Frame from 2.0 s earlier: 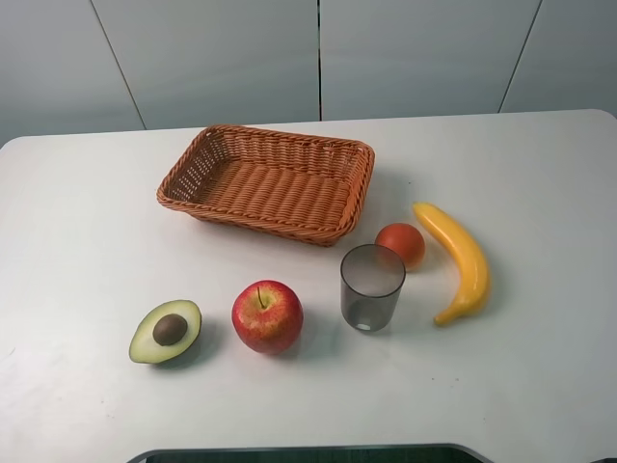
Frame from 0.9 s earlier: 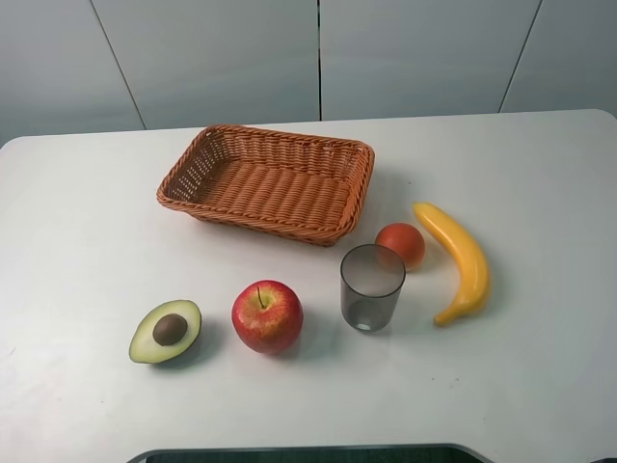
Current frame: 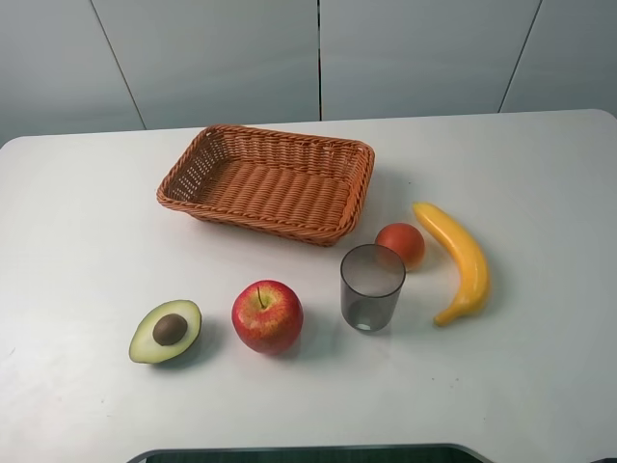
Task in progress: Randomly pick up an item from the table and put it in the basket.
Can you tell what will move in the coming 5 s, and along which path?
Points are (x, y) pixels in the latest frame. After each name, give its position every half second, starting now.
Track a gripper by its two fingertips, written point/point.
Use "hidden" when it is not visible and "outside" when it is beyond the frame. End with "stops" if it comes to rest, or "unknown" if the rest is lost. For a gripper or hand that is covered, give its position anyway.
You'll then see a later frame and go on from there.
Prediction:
black robot gripper: outside outside outside (460, 209)/(456, 179) (344, 261)/(340, 226) (297, 317)/(298, 271) (273, 337)/(279, 287) (272, 346)/(279, 294) (270, 354)/(279, 300) (270, 353)/(277, 303) (268, 345)/(275, 300)

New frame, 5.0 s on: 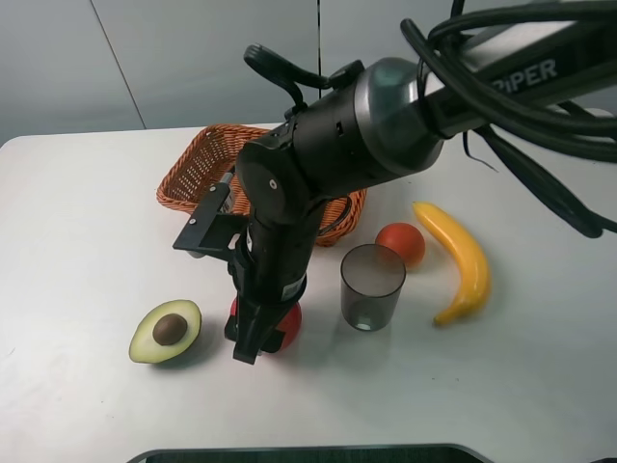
red apple: (266, 316) (248, 257) (298, 175) (316, 146) (307, 165) (300, 163) (280, 161) (265, 155) stops
black robot gripper: (270, 350)/(276, 305) (242, 282)/(265, 240) (275, 189)/(326, 163) (287, 155)/(347, 139) (282, 174)/(341, 159) (275, 174)/(345, 158) (291, 154)/(367, 139) (362, 150)/(446, 145) (455, 173)/(546, 179) outside outside

